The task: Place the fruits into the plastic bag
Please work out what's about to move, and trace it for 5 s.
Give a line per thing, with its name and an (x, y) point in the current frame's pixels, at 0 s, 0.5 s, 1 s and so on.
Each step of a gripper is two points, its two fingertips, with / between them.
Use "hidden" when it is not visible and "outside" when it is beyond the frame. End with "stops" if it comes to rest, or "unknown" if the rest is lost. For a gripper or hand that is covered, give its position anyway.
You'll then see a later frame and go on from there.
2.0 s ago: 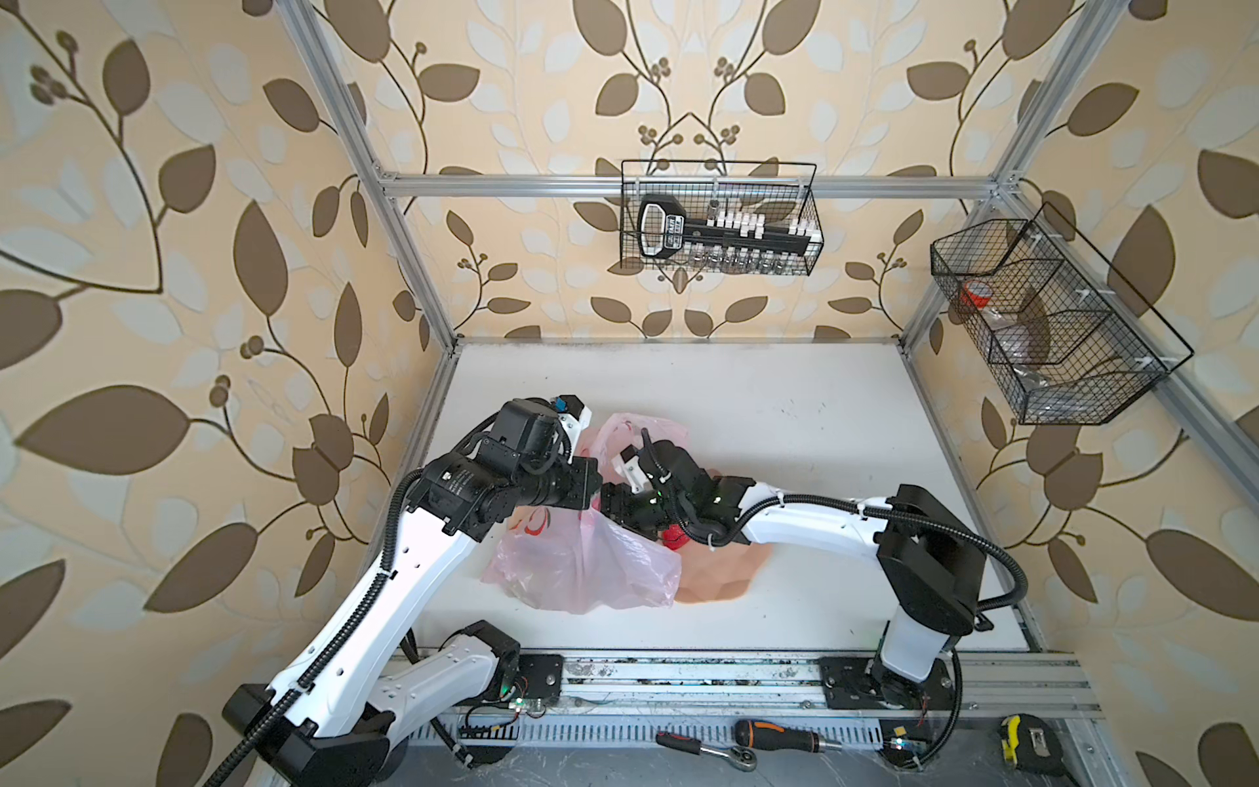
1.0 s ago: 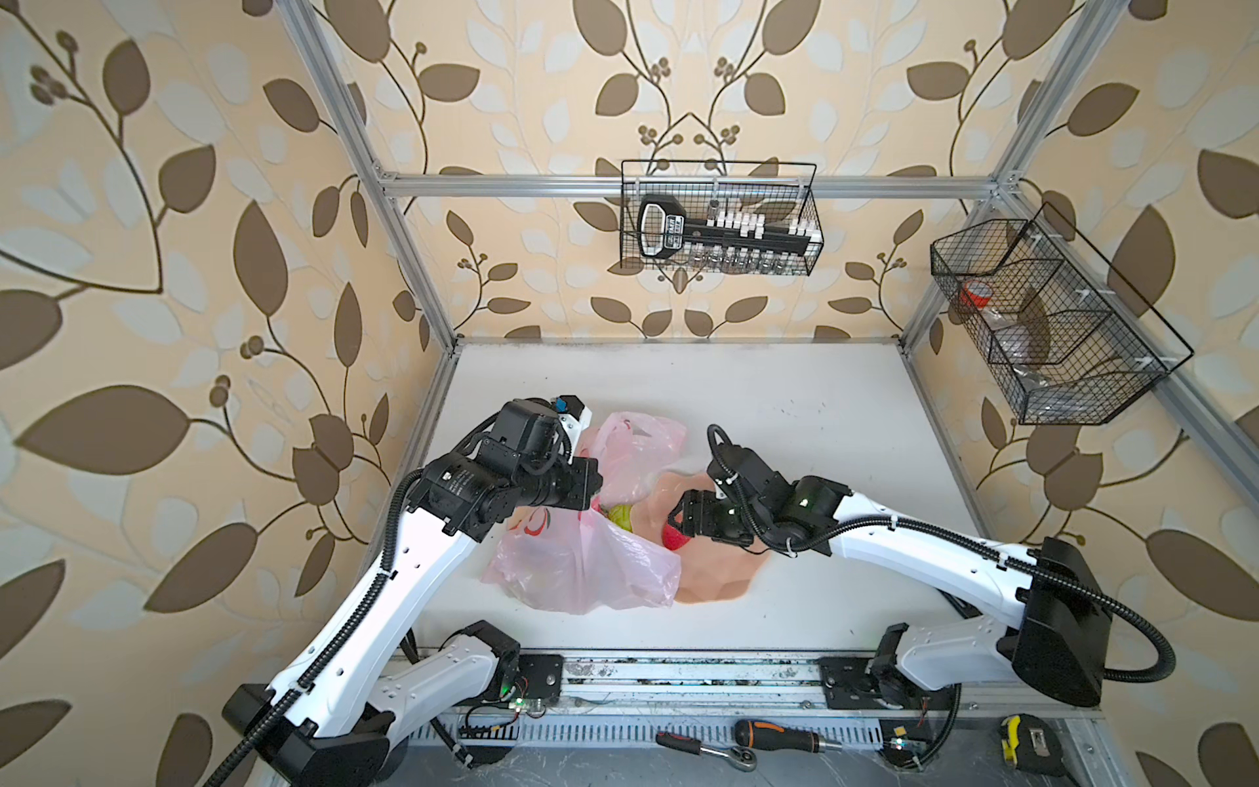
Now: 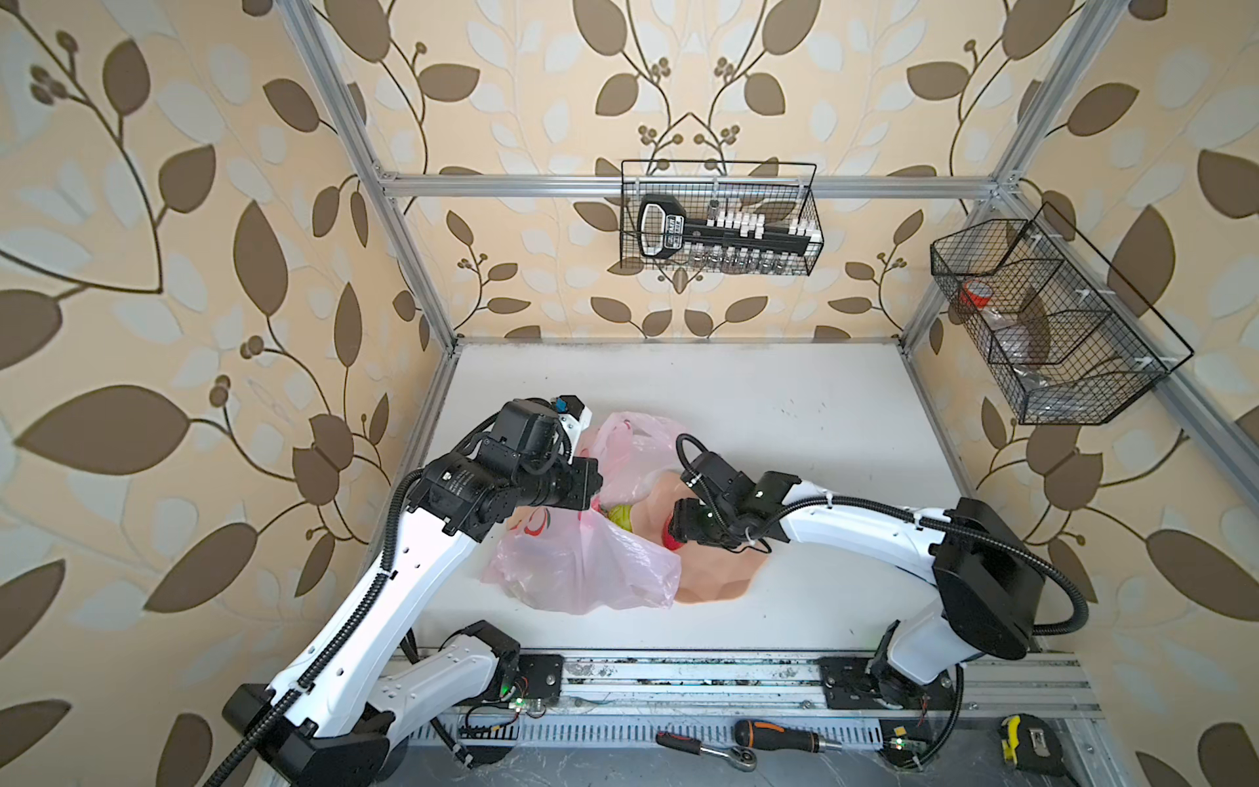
red dragon fruit: (675, 531) (675, 533) (677, 535) (673, 512) (665, 502) (651, 498) (617, 500) hidden hidden hidden hidden
robot's right gripper: (670, 529)/(702, 534) (664, 529)/(694, 533) (666, 529)/(691, 533) (666, 507)/(689, 511) (661, 499)/(676, 507) (647, 493)/(661, 503) (573, 505)/(588, 514) (554, 506)/(573, 519) (557, 498)/(588, 516) (567, 501)/(600, 517) (585, 499)/(623, 510)

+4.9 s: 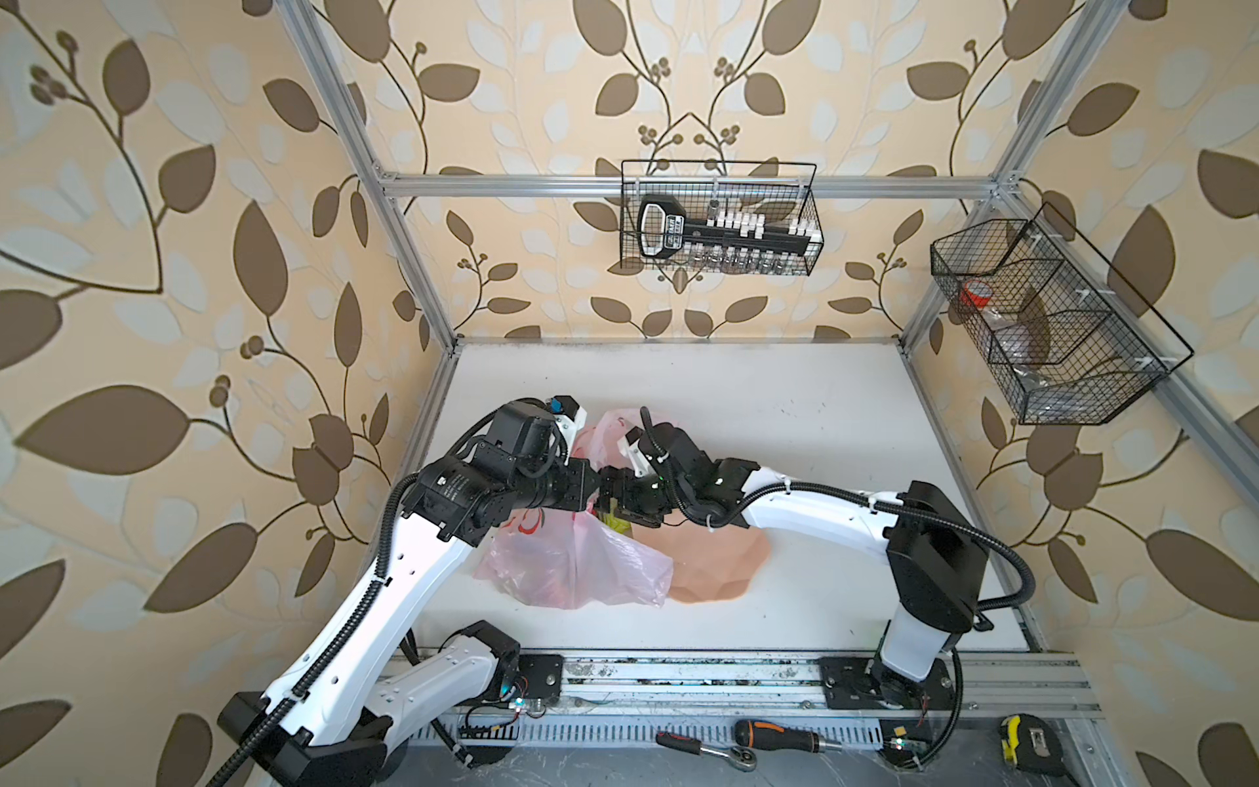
robot's left gripper: (590, 479)/(599, 480) (567, 439)/(619, 448) (614, 421)/(654, 456) (688, 518)/(700, 578) (671, 554)/(674, 612) (661, 563)/(661, 612) (653, 577)/(653, 601) (652, 555)/(649, 604) (649, 539)/(647, 592) (647, 565)/(647, 566) (614, 538)/(614, 539)
robot's right gripper: (578, 500)/(613, 513) (620, 494)/(661, 498) (696, 491)/(736, 487) (722, 485)/(760, 483) (688, 457)/(719, 450) (669, 440)/(696, 426) (652, 457)/(674, 435) (649, 454)/(662, 439) (648, 451)/(661, 438) (650, 449)/(651, 448) (636, 413)/(637, 413)

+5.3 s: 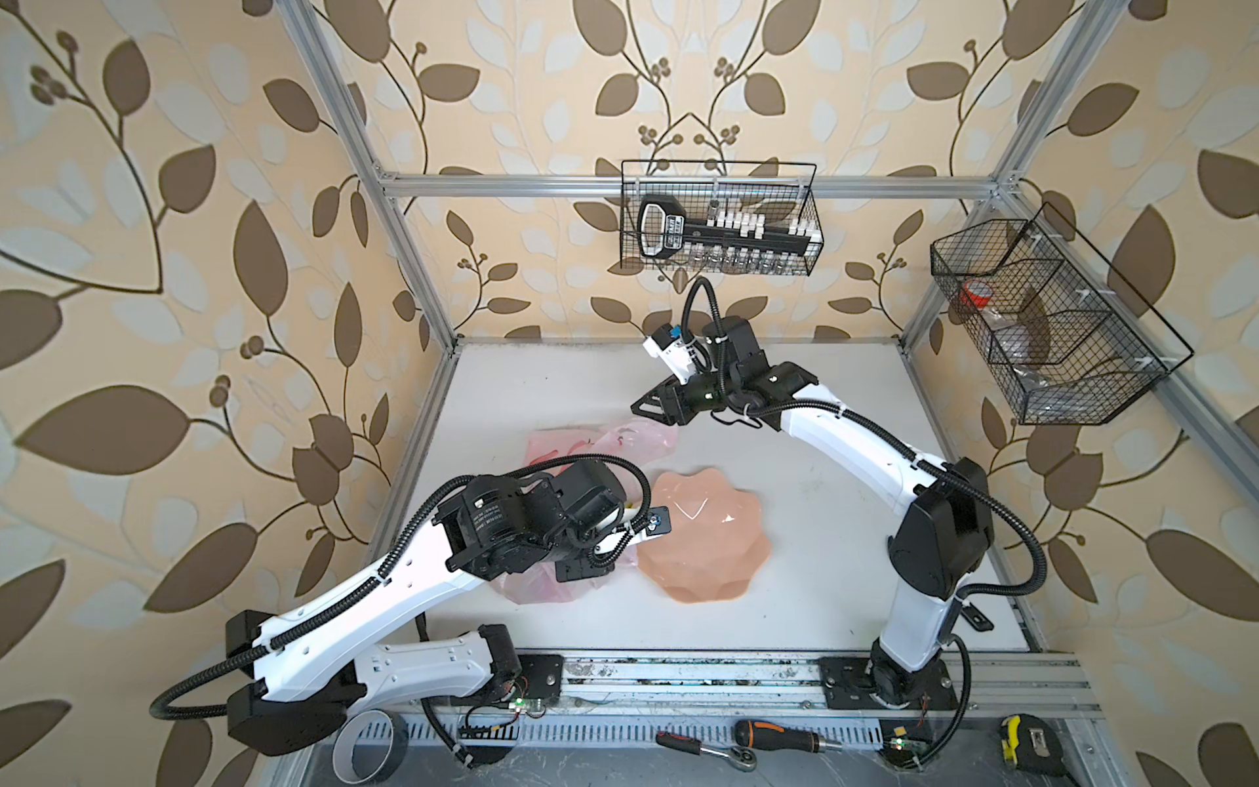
pink plastic bag: (572, 510) (572, 510) (572, 510) (572, 509) (572, 508) (583, 485) (608, 440) (660, 415) (700, 411) (711, 421) (715, 431)
peach scalloped plate: (702, 535) (702, 535) (702, 535) (702, 535) (702, 535) (701, 534) (699, 533) (713, 540) (724, 552) (727, 567) (728, 575)
red dragon fruit: hidden hidden hidden hidden hidden hidden hidden (654, 444) (692, 443) (708, 456) (709, 465)
green fruit: (618, 517) (618, 517) (618, 517) (618, 517) (618, 517) (619, 501) (627, 471) (671, 451) (711, 446) (733, 460) (737, 475)
yellow lemon: hidden hidden hidden hidden hidden hidden hidden (631, 432) (672, 433) (687, 437) (685, 435)
reddish apple: hidden hidden hidden hidden hidden hidden hidden (656, 430) (698, 434) (714, 442) (715, 443)
robot's left gripper: (608, 535)/(608, 537) (607, 535)/(607, 537) (605, 537)/(605, 539) (604, 539)/(604, 541) (604, 538)/(605, 540) (575, 504)/(576, 506) (552, 475)/(553, 477) (566, 434)/(567, 435) (613, 408)/(613, 409) (620, 385)/(641, 422) (590, 356)/(641, 404)
robot's right gripper: (634, 407)/(645, 399) (659, 433)/(676, 411) (652, 457)/(669, 433) (652, 439)/(673, 413) (647, 425)/(658, 411) (645, 404)/(646, 403) (648, 322)/(649, 322) (703, 308)/(704, 308) (799, 302)/(801, 302) (807, 342)/(816, 344) (822, 325)/(863, 339)

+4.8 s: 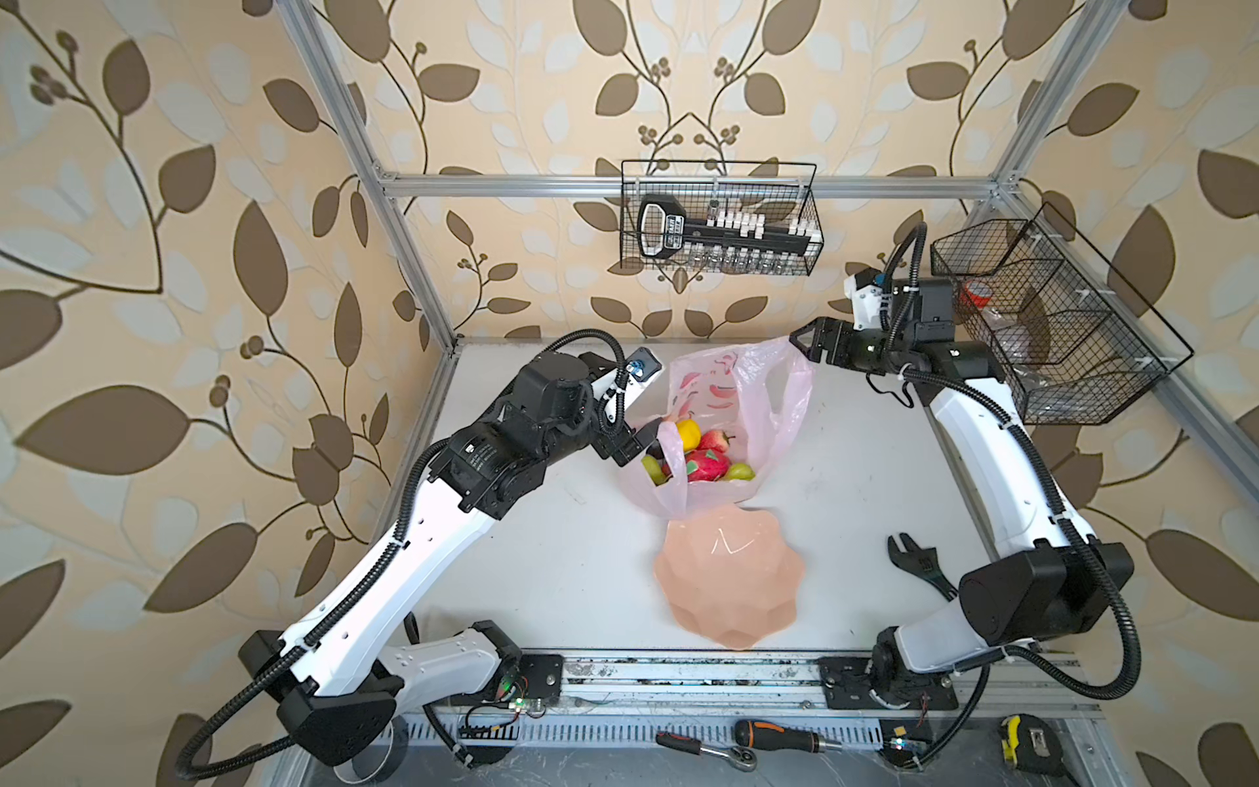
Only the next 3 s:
robot's left gripper: (615, 367)/(656, 418) (538, 347)/(601, 381) (467, 435)/(521, 427) (498, 475)/(545, 468) (514, 458)/(560, 457) stops
robot's right gripper: (793, 336)/(829, 344) (867, 315)/(909, 334) (885, 411)/(934, 433) (825, 444)/(876, 446) (822, 469)/(872, 472) (826, 455)/(877, 460) (826, 455)/(877, 459)

